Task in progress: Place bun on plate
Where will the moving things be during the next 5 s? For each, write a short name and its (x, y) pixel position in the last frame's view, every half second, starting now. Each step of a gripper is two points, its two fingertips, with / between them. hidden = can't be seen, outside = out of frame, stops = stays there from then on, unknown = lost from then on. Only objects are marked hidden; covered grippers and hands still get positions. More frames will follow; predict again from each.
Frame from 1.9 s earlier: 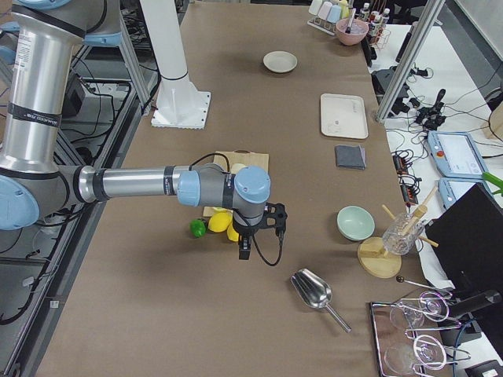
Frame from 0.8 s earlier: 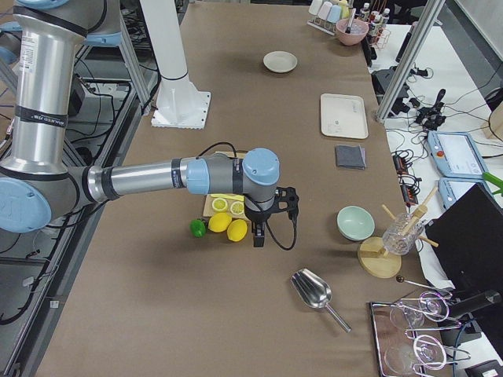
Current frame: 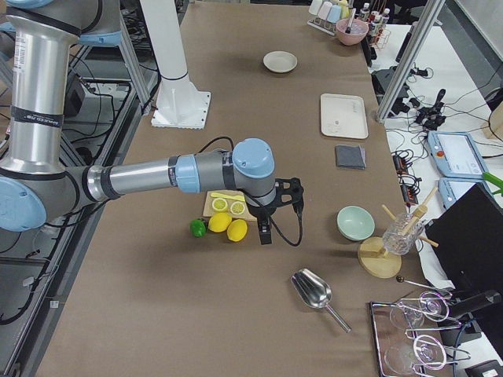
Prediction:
round cream plate: (280, 61) (280, 61) (280, 61) (280, 61) (280, 61) (281, 63) (283, 64) (285, 69) (285, 81) (275, 102) (272, 107)
robot's left gripper: outside outside/(292, 2) (294, 13)/(290, 19) (290, 30)/(287, 35) (284, 46)/(281, 50) (281, 52)/(279, 55) (281, 54)/(281, 55) (287, 58)/(287, 58) (283, 75)/(283, 76) (273, 94)/(273, 94) (272, 95)/(272, 96)
robot's right gripper: (265, 212)/(267, 239) (264, 211)/(268, 238) (268, 199)/(270, 224) (269, 186)/(269, 209) (271, 178)/(271, 199) (271, 174)/(270, 195) stops

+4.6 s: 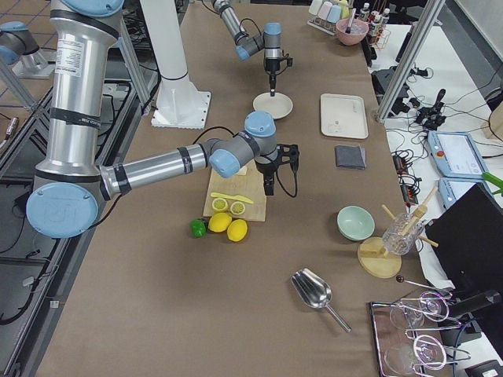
pale bun: (239, 169) (239, 169) (239, 169) (239, 169) (239, 169) (239, 169) (239, 169) (244, 158) (252, 141) (260, 124) (266, 114)
robot's left gripper: (272, 95)/(272, 96) (274, 94)/(274, 95) (295, 60)/(295, 64) (308, 24)/(306, 29) (308, 13)/(306, 19) (301, 5)/(301, 12) (299, 1)/(299, 8) stops
robot's right gripper: (271, 173)/(271, 194) (272, 169)/(271, 190) (263, 156)/(260, 174) (250, 155)/(246, 172) (243, 159)/(240, 176) (241, 161)/(238, 178) (241, 163)/(238, 178) (241, 168)/(240, 176) (246, 160)/(246, 162) (258, 132)/(257, 134) (270, 108)/(269, 112)

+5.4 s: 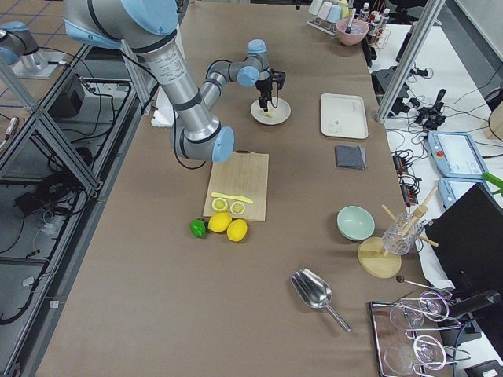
robot's left gripper: (296, 2)/(297, 9) (296, 2)/(297, 9) (292, 1)/(293, 8) outside outside stops
robot's right gripper: (270, 101)/(266, 111) (270, 97)/(266, 109) (280, 95)/(276, 108) (292, 99)/(288, 113) (300, 126)/(300, 142) (301, 161)/(302, 180) (275, 212)/(277, 237) (250, 237)/(248, 264) (247, 243)/(243, 270) (250, 244)/(245, 272) (251, 242)/(247, 270)

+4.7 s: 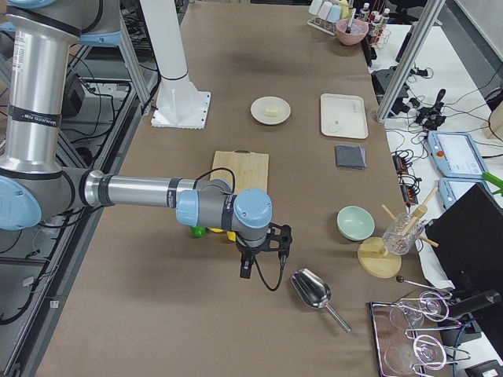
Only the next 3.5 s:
robot's right gripper: (251, 243)/(246, 271) (251, 241)/(247, 269) (252, 239)/(249, 267) (254, 235)/(251, 263) (256, 233)/(254, 261) stops

